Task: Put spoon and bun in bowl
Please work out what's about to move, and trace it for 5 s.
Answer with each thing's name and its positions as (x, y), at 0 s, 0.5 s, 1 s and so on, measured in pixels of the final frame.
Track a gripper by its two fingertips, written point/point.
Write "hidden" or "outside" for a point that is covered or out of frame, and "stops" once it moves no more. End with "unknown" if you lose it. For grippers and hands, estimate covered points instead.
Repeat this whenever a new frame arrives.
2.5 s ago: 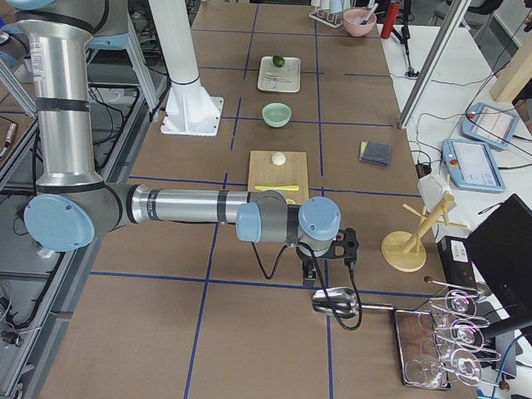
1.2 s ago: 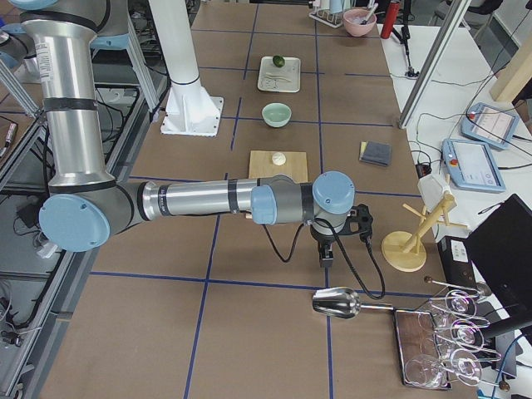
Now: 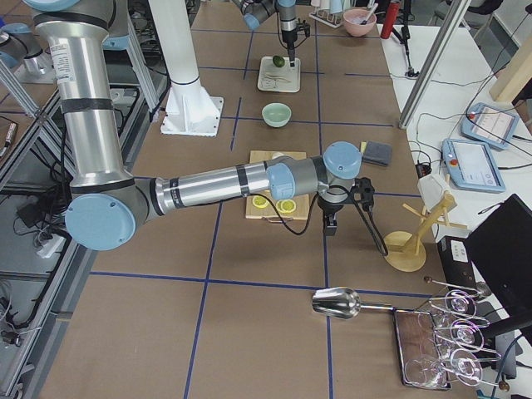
robot's left gripper: (290, 60)/(291, 68) (284, 70)/(285, 79) (283, 74)/(283, 83) (282, 76)/(282, 83) (280, 78)/(280, 84) (278, 79)/(278, 82) (278, 78)/(278, 79) (279, 76)/(279, 76) (283, 76)/(284, 76) (286, 76)/(286, 76) (288, 78)/(288, 79)
robot's right gripper: (324, 203)/(326, 230) (320, 180)/(320, 205) (315, 166)/(314, 190) (314, 161)/(312, 183) (314, 158)/(313, 180) (313, 157)/(312, 179) (312, 157)/(311, 179) (308, 152)/(307, 172) (294, 147)/(291, 165) (281, 147)/(279, 163) (278, 149)/(277, 164)

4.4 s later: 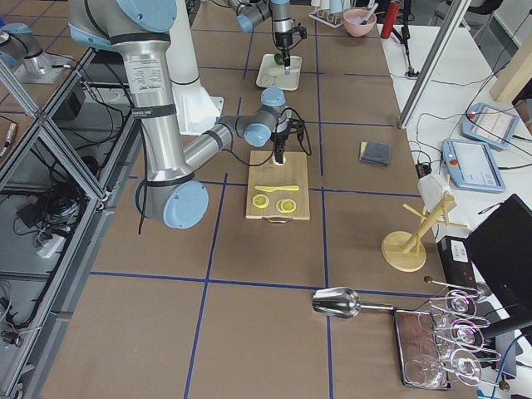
white bun: (278, 158) (279, 158) (280, 158) (284, 156) (289, 152) (291, 148) (286, 134) (281, 118) (277, 108) (276, 110) (275, 112)
white spoon: (283, 72) (286, 77) (289, 82) hidden hidden hidden hidden hidden (284, 112) stops
robot's left gripper: (286, 76)/(286, 76) (287, 77)/(288, 78) (290, 84)/(290, 84) (289, 96)/(289, 96) (286, 102)/(287, 102) (285, 101)/(288, 103) (293, 82)/(298, 86) (313, 46)/(314, 53) (321, 22)/(319, 31) (321, 9)/(318, 19) outside/(316, 10)
robot's right gripper: (283, 146)/(281, 163) (278, 149)/(277, 164) (278, 155)/(278, 161) (283, 156)/(282, 158) (287, 152)/(287, 154) (289, 147)/(289, 149) (290, 134)/(290, 136) (282, 113)/(281, 115) (274, 103)/(274, 105) (274, 96)/(273, 109) (277, 91)/(275, 108)

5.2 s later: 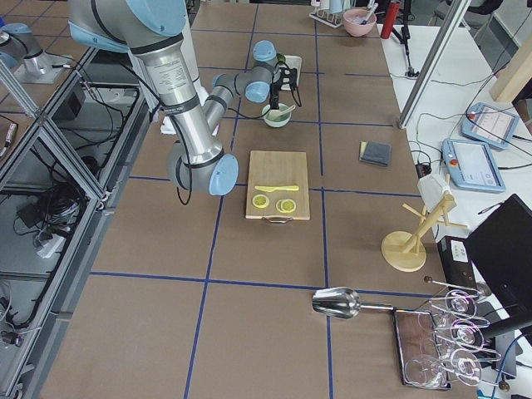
robot's left gripper: outside/(316, 4) outside outside outside stops
robot's right gripper: (279, 91)/(277, 109) (291, 98)/(290, 115) (307, 127)/(310, 145) (311, 170)/(316, 192) (307, 211)/(312, 238) (301, 243)/(305, 273) (298, 252)/(301, 283) stops

